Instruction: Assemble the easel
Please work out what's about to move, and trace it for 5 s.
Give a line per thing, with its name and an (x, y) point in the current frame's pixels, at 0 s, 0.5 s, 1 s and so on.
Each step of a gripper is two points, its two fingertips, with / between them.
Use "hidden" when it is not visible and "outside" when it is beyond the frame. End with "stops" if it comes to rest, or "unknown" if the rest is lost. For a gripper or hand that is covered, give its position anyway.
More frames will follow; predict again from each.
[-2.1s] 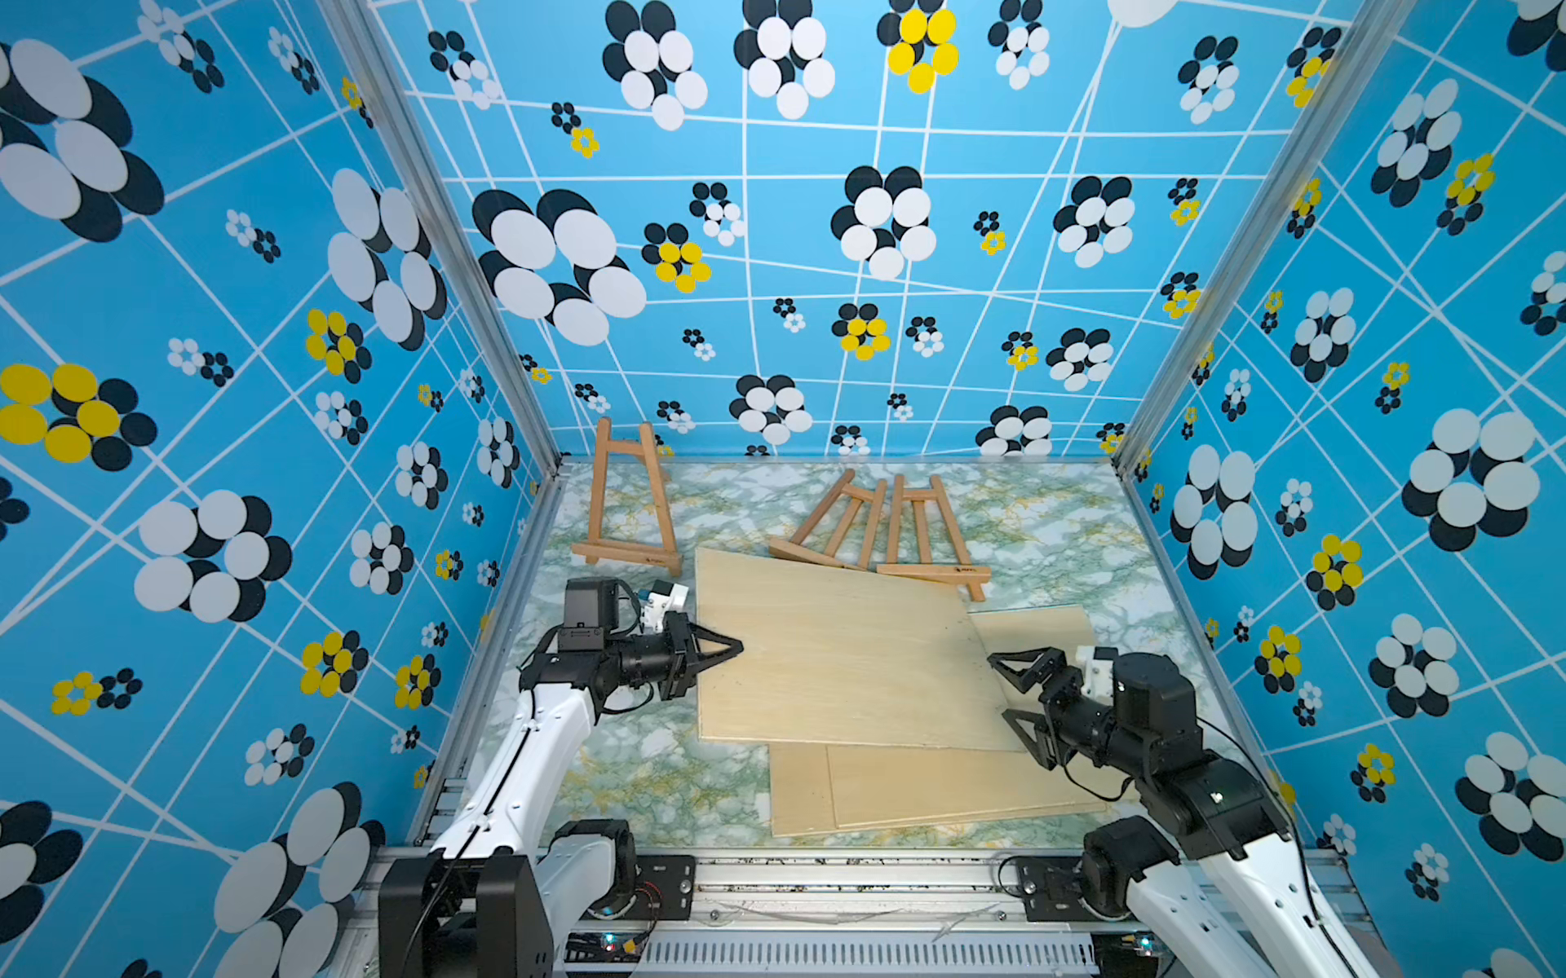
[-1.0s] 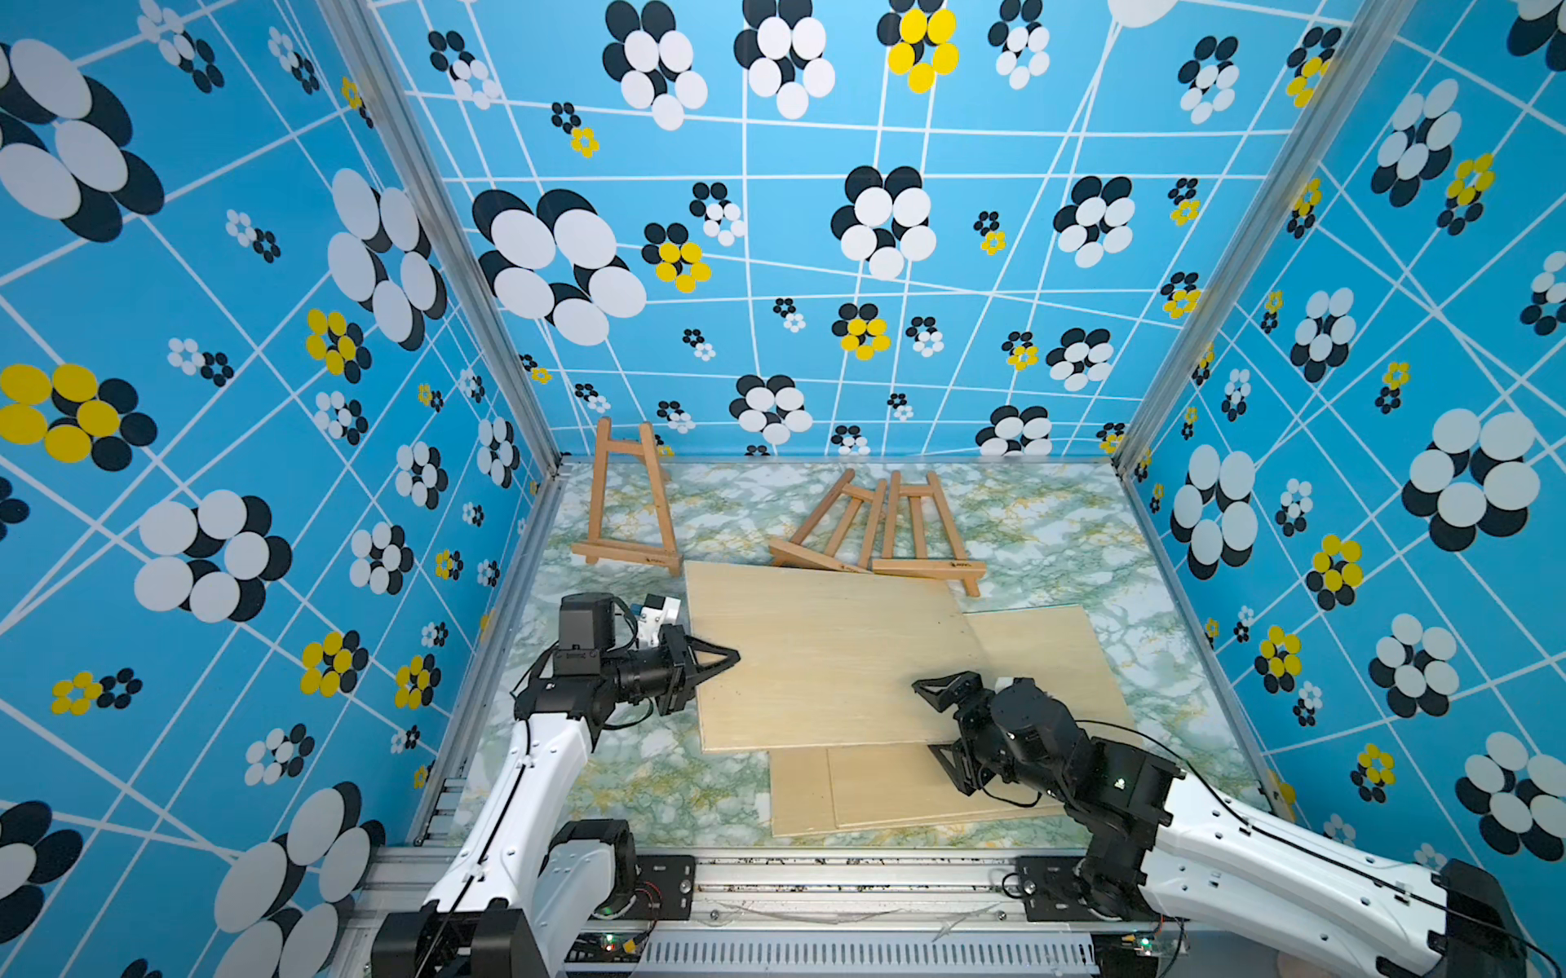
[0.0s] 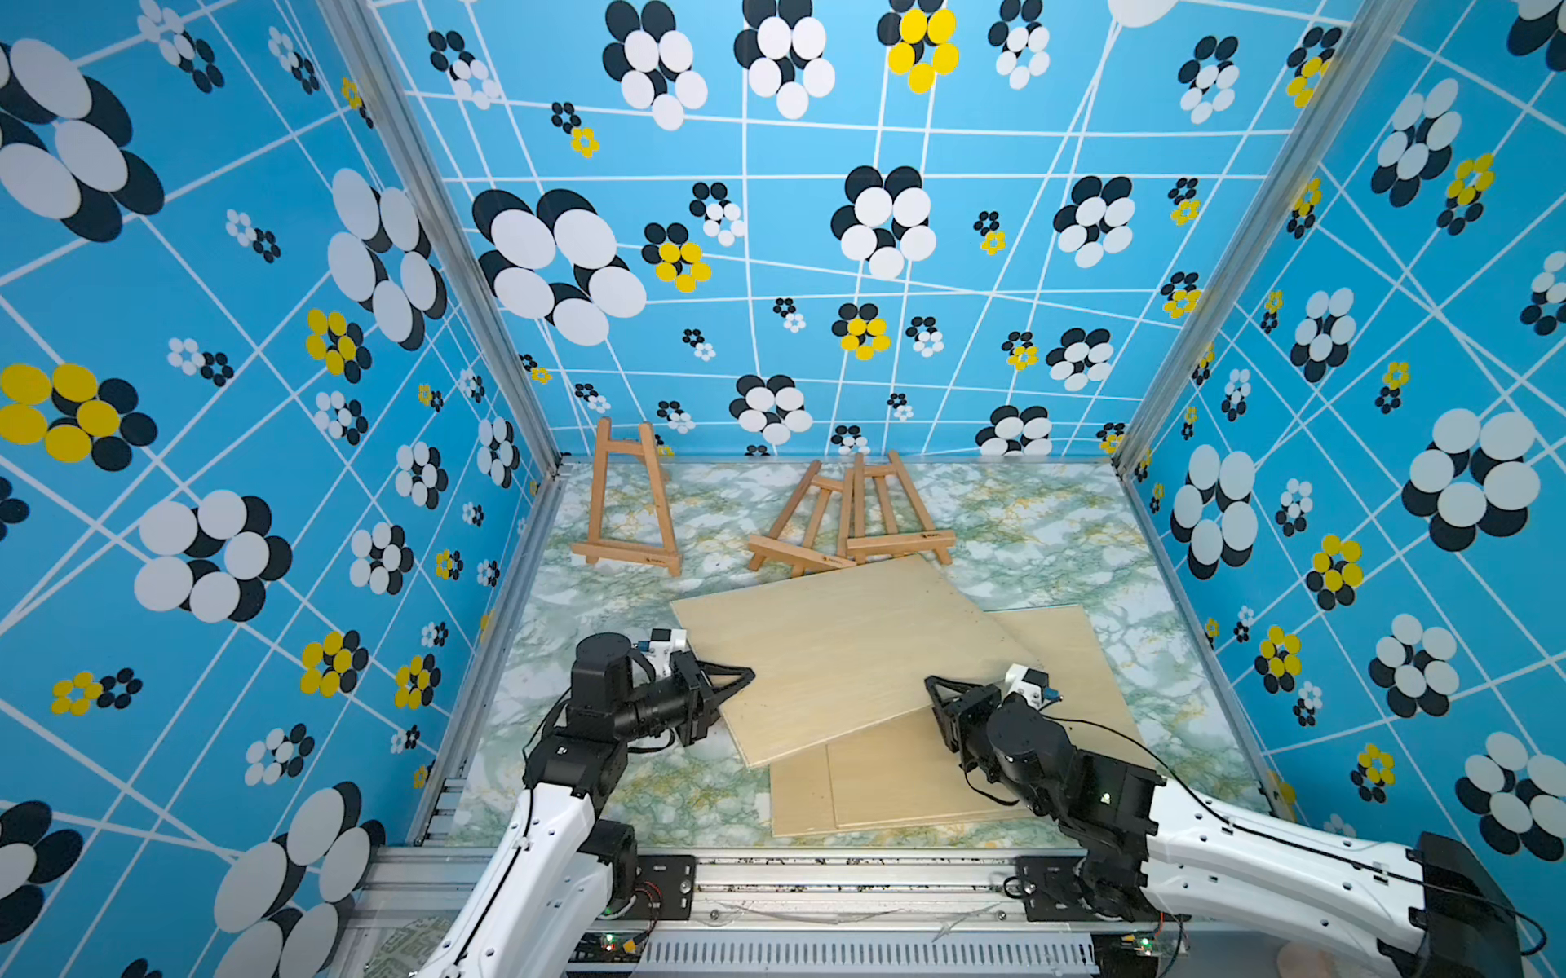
light plywood board: (844, 648) (852, 653) (859, 650) (869, 648) (877, 644) (880, 623) (861, 609) (844, 598) (833, 593) stops
robot's left gripper: (752, 683)/(753, 677) (760, 701)/(761, 696) (772, 716)/(772, 710) (778, 753)/(783, 733) (774, 778)/(794, 739) (727, 811)/(761, 769) (716, 693)/(755, 662) (735, 596)/(767, 604) (725, 542)/(752, 565) (742, 540)/(759, 580) (755, 547)/(768, 587)
robot's right gripper: (929, 679)/(930, 689) (942, 680)/(943, 688) (950, 671)/(952, 678) (952, 655)/(954, 659) (963, 657)/(964, 660) (954, 625)/(958, 627) (925, 616)/(929, 615) (925, 620)/(929, 617) (912, 631)/(915, 627) stops

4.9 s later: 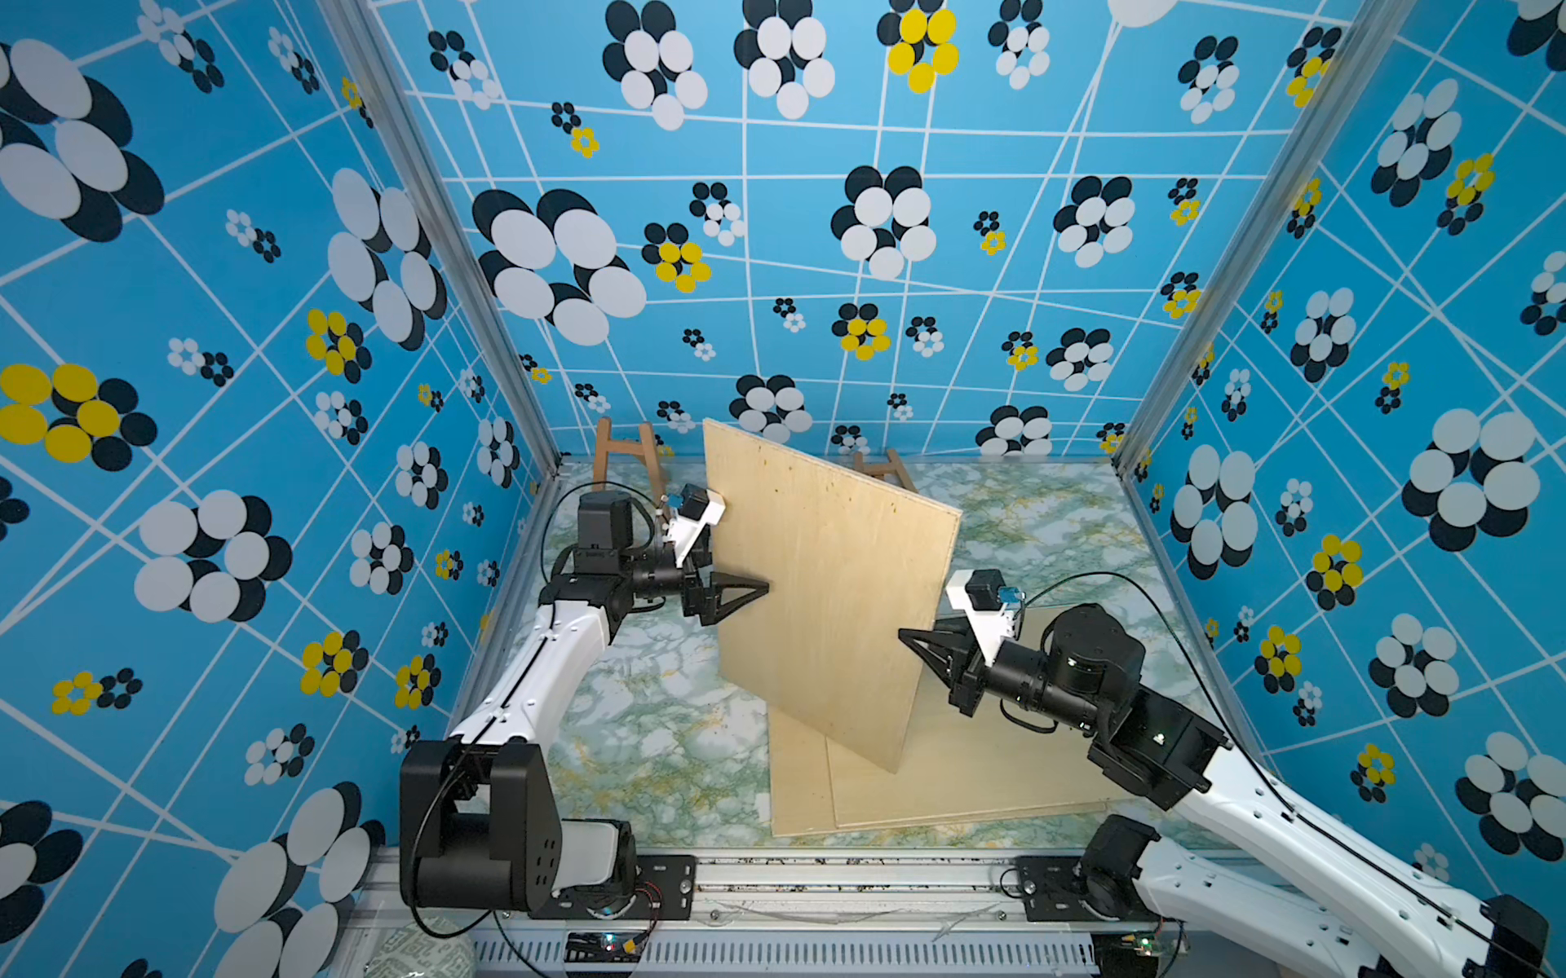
light plywood board: (822, 592) (819, 598) (812, 600) (805, 598) (802, 593) (775, 570) (743, 565) (717, 541) (693, 498) (665, 461) (641, 429)
robot's left gripper: (754, 546)/(768, 587) (755, 547)/(769, 585) (758, 549)/(770, 582) (756, 547)/(769, 576) (748, 535)/(762, 565) (679, 514)/(706, 519) (628, 547)/(667, 543) (619, 536)/(655, 525) (589, 485)/(632, 472) (554, 419)/(599, 407) (537, 400)/(579, 384)
robot's right gripper: (901, 632)/(904, 627) (897, 622)/(904, 614) (888, 633)/(893, 626) (874, 617)/(880, 610) (869, 610)/(871, 607) (846, 576)/(848, 573) (812, 552)/(813, 550) (790, 516)/(790, 513) (769, 476)/(769, 473) (738, 434)/(739, 431) (709, 423)/(710, 420)

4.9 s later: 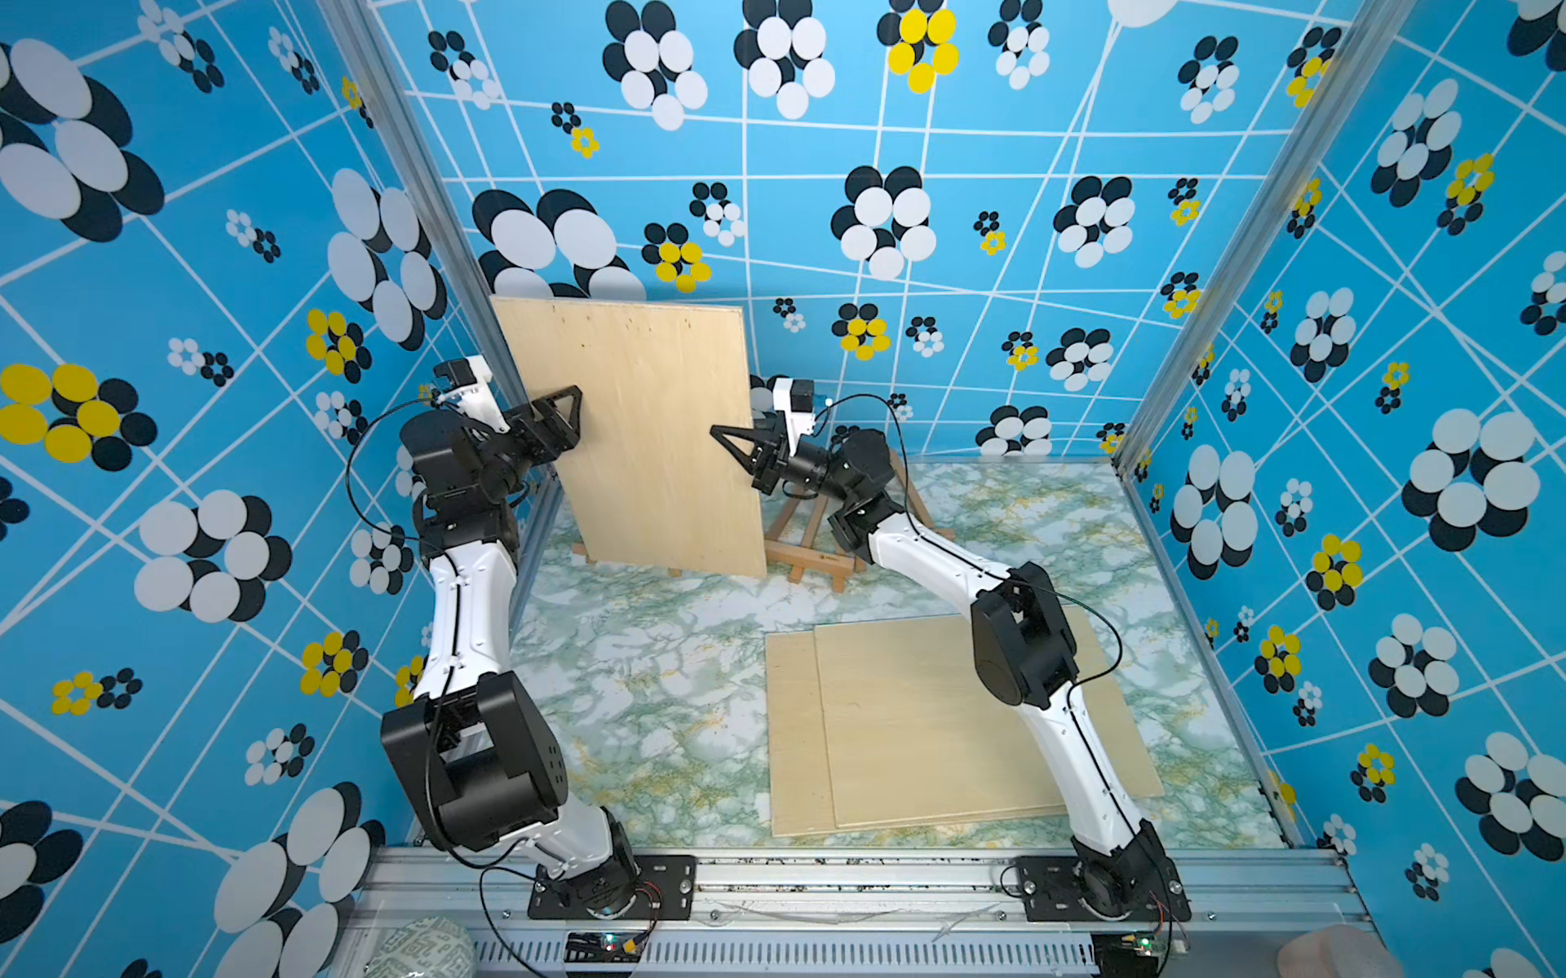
robot's left gripper: (538, 405)/(581, 389) (527, 392)/(567, 374) (561, 393)/(598, 380) (538, 422)/(581, 400) (536, 470)/(580, 444) (550, 505)/(590, 476) (552, 510)/(590, 480) (552, 514)/(589, 483) (559, 529)/(595, 498) stops
robot's right gripper: (712, 426)/(713, 423) (699, 418)/(700, 415) (688, 423)/(689, 421) (684, 426)/(686, 423) (690, 422)/(691, 419) (689, 422)/(691, 419) (683, 429)/(691, 416) (680, 433)/(698, 410) (677, 436)/(705, 408) (676, 447)/(707, 417) (680, 461)/(712, 432)

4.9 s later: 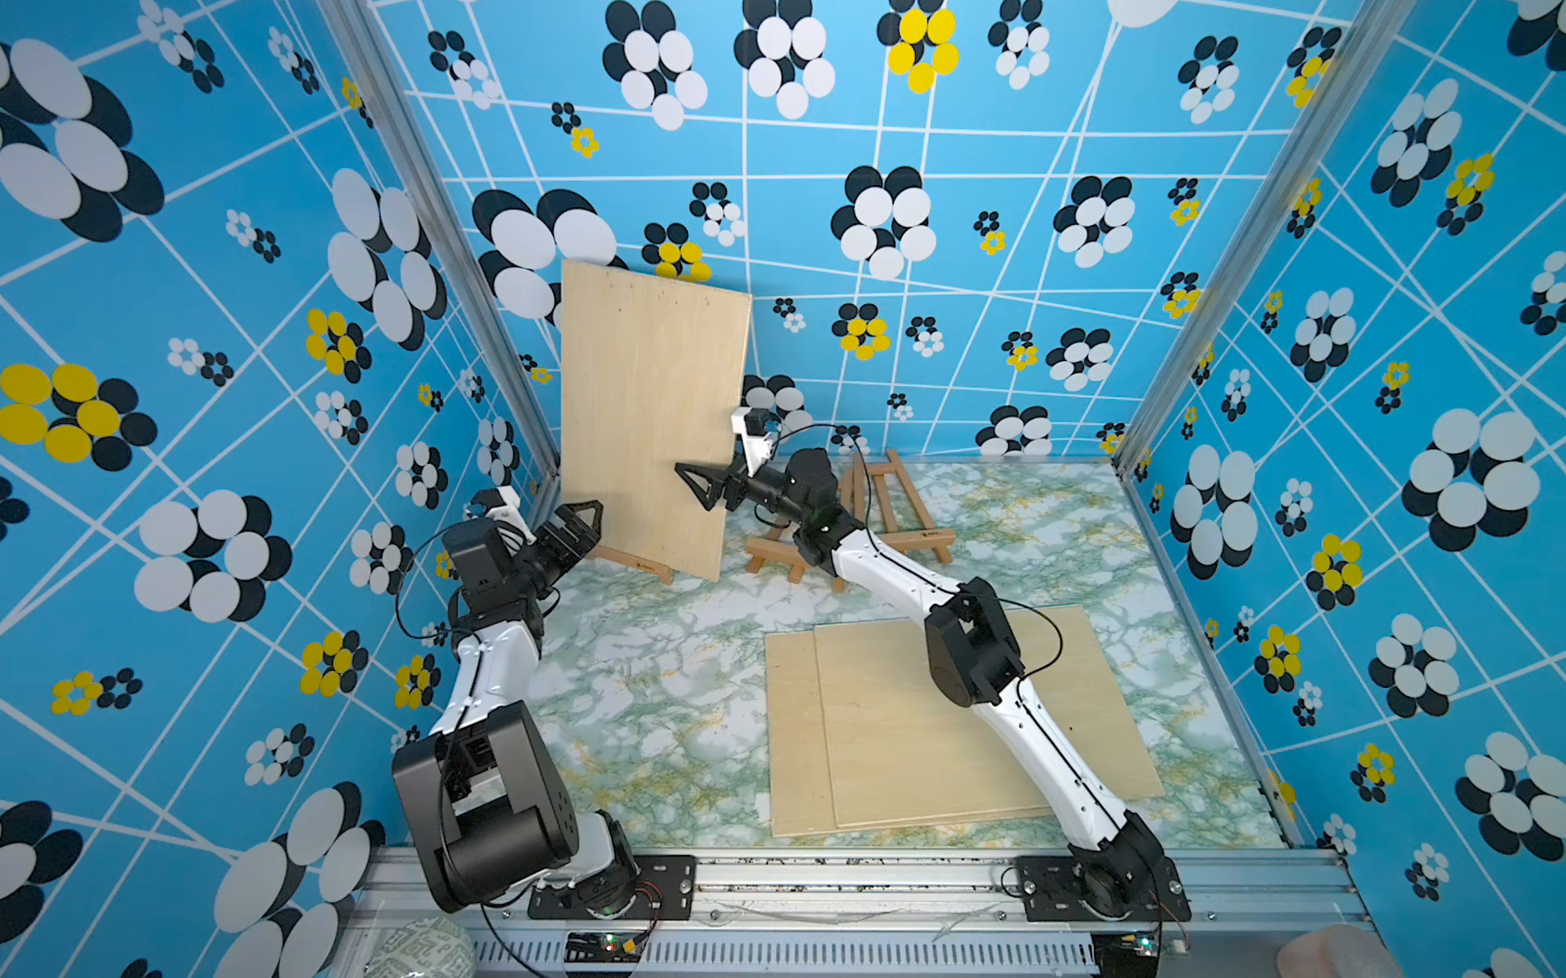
robot's left gripper: (565, 537)/(598, 504) (565, 536)/(598, 504) (569, 543)/(597, 506) (573, 555)/(604, 517) (572, 556)/(603, 518) (573, 557)/(604, 520) (574, 560)/(605, 522) (574, 558)/(604, 521) (569, 559)/(596, 520) (465, 618)/(514, 558) (478, 660)/(527, 600)
robot's right gripper: (679, 461)/(710, 433) (716, 456)/(748, 431) (750, 432)/(793, 429) (757, 501)/(801, 496) (729, 478)/(772, 476) (748, 499)/(791, 496) (726, 481)/(769, 478) (702, 490)/(743, 486) (731, 492)/(777, 485) (741, 485)/(788, 483) (730, 477)/(776, 477)

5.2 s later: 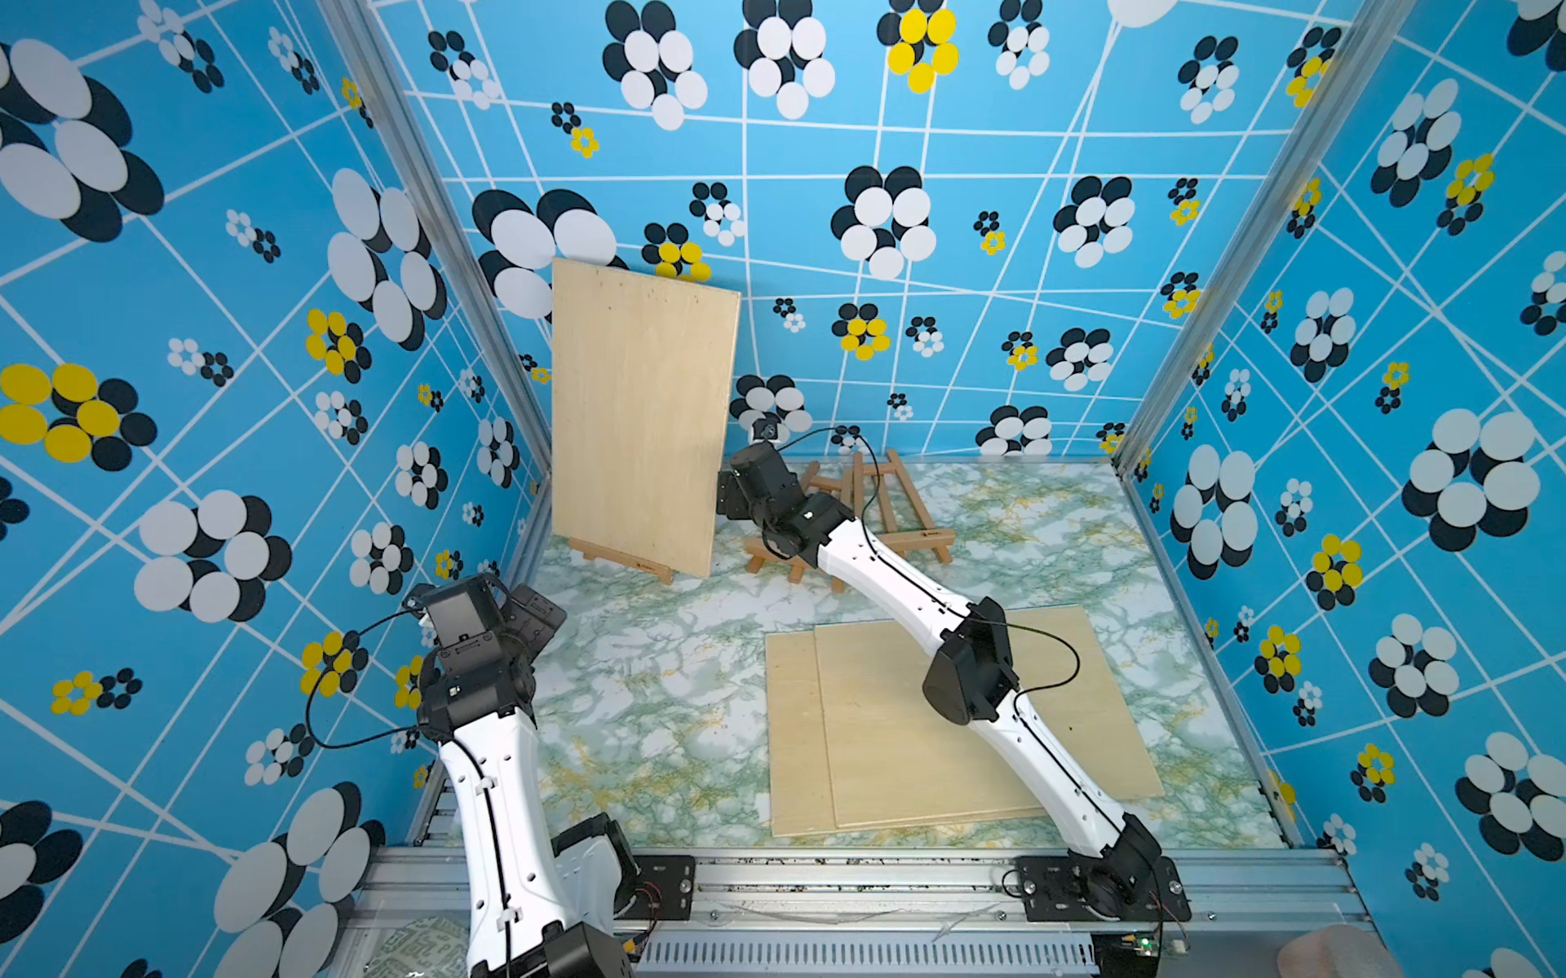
small wooden easel: (888, 513) (888, 513) (888, 513) (888, 513) (888, 513) (888, 513) (888, 513) (888, 513) (888, 513) (893, 518) (960, 529)
robot's left gripper: (487, 663)/(536, 605) (495, 654)/(543, 597) (502, 642)/(550, 588) (610, 601)/(664, 573) (769, 640)/(827, 647) (804, 645)/(863, 654) (790, 650)/(848, 655) (781, 668)/(837, 666) (770, 669)/(826, 666) (752, 667)/(807, 661) (749, 670)/(805, 663)
robot's right gripper: (723, 478)/(768, 479) (714, 471)/(757, 473) (723, 487)/(765, 489) (865, 442)/(910, 452) (957, 595)/(1007, 606) (958, 556)/(1006, 572) (931, 521)/(974, 532) (910, 513)/(946, 525) (877, 508)/(908, 520) (875, 511)/(907, 523) (938, 532)/(971, 548)

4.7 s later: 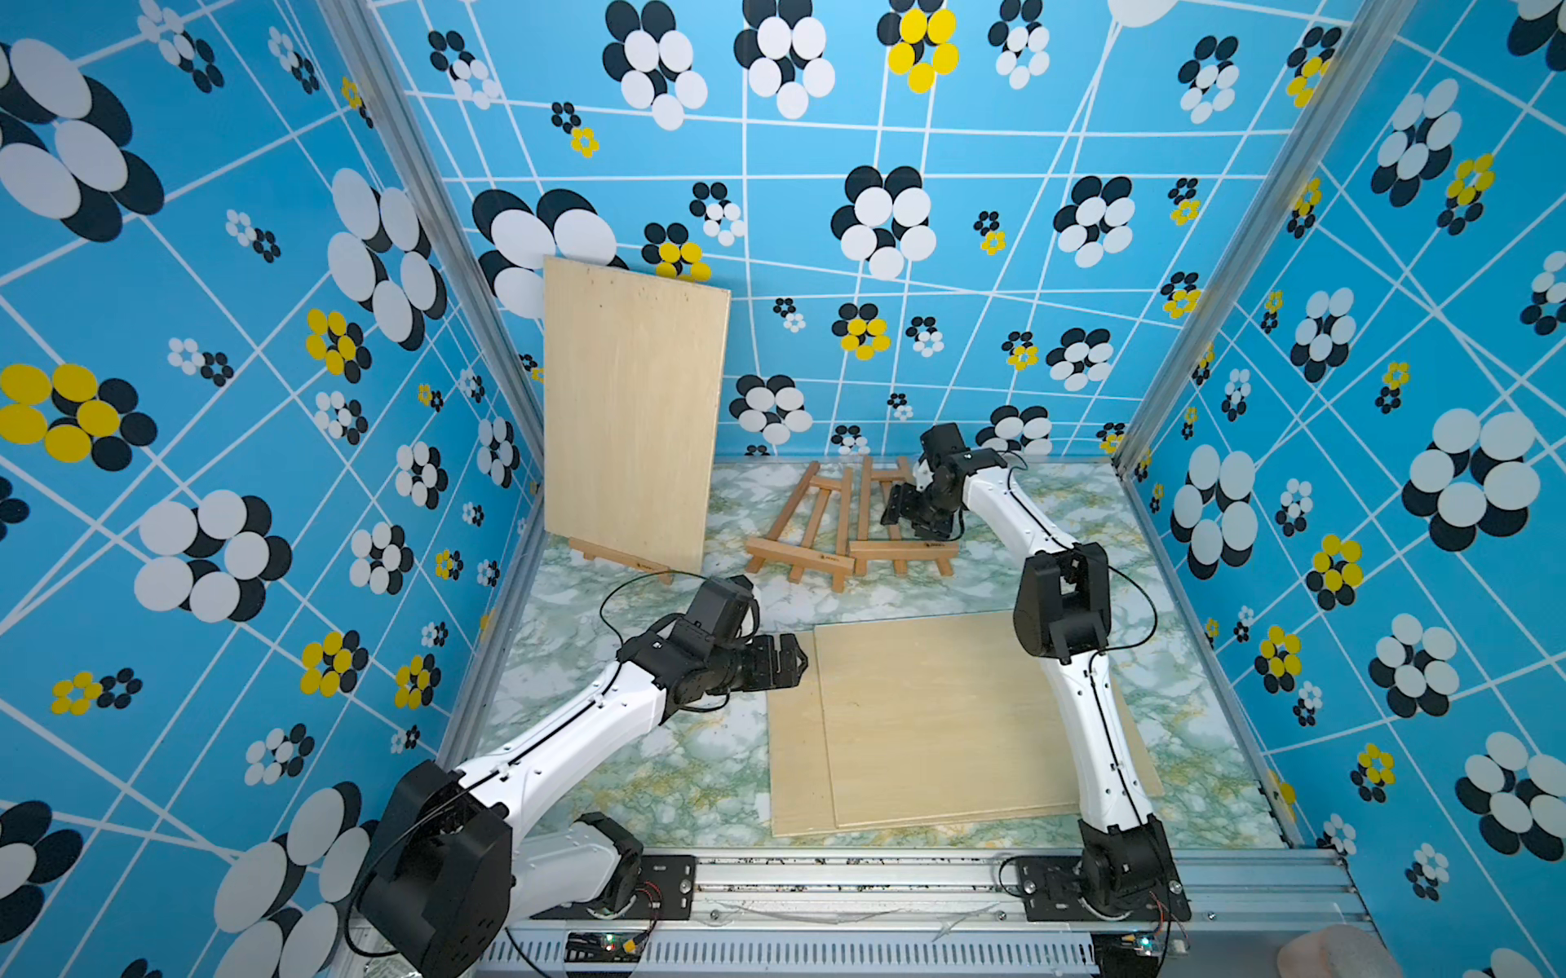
small wooden easel: (807, 526) (807, 526) (807, 526) (807, 526) (807, 526) (807, 526) (810, 531) (810, 531) (812, 531) (844, 472) (843, 479)
small wooden easel: (896, 521) (1004, 535) (1027, 537) stops
robot's left gripper: (749, 669)/(805, 662) (750, 672)/(806, 665) (751, 671)/(807, 665) (780, 609)/(836, 607) (834, 546)/(883, 557) (832, 546)/(871, 557) (832, 549)/(860, 557) (831, 550)/(845, 555) (838, 556)/(848, 559) (872, 500)/(884, 502) (879, 507)/(891, 507)
robot's right gripper: (884, 520)/(917, 532) (988, 537)/(1023, 557) (1023, 508)/(1059, 529) (912, 500)/(947, 514) (948, 576)/(985, 593) (943, 586)/(977, 603) (940, 589)/(973, 606) (938, 590)/(971, 608) (938, 588)/(970, 606) (928, 566)/(959, 584) (867, 545)/(900, 557)

